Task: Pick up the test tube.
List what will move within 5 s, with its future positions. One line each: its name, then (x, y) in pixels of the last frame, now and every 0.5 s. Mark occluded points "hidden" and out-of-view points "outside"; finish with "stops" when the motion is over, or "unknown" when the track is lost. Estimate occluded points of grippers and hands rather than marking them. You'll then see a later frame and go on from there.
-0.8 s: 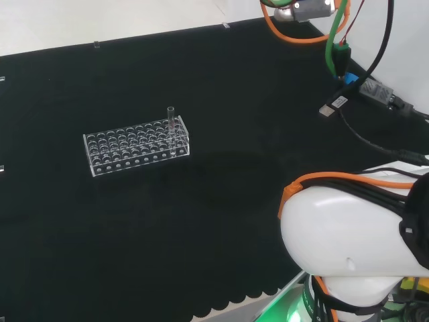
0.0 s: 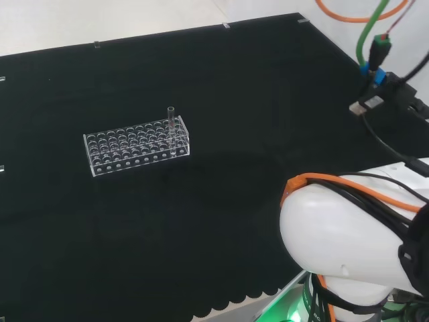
robot's hand: outside outside outside outside outside (207, 23) (194, 53) (178, 77) (166, 102) (164, 116) (164, 119)

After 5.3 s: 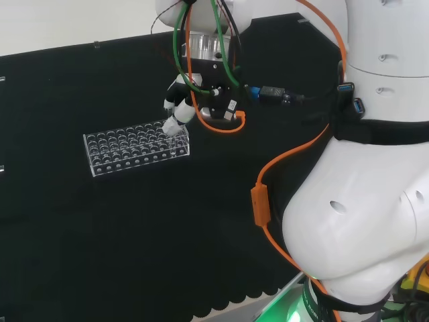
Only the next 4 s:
clear glass test tube: (172, 131) (172, 131) (172, 131) (171, 130) (171, 129) (171, 125) (170, 118) (169, 107) (168, 101)
robot's hand: (168, 120) (171, 122) (171, 124) (173, 120) (172, 116) (172, 113) (172, 105) (171, 95) (170, 83)

